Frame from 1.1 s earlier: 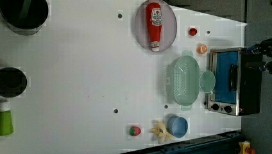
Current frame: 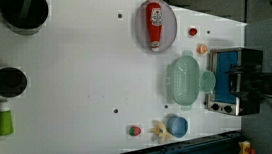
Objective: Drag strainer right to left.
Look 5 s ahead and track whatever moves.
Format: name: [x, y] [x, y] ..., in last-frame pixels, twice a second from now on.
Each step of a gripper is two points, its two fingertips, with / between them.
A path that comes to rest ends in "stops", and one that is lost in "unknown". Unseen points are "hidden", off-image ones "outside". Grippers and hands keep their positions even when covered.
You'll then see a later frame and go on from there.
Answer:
green oval strainer: [184, 81] [184, 81] [184, 81] [182, 82] [173, 82] [159, 82] [146, 82] [132, 83] [120, 83] [107, 81] [104, 82]
black robot gripper: [224, 72]/[230, 93] [182, 80]/[186, 98] [174, 77]/[176, 95] [173, 77]/[173, 97] [164, 77]/[164, 96] [148, 77]/[149, 97] [133, 78]/[135, 98] [118, 78]/[121, 99] [104, 76]/[106, 98] [90, 74]/[93, 97] [119, 68]/[125, 91]

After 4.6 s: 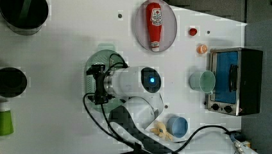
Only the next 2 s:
black robot gripper: [89, 74]/[91, 97] [123, 67]/[130, 90] [158, 60]/[169, 83] outside outside

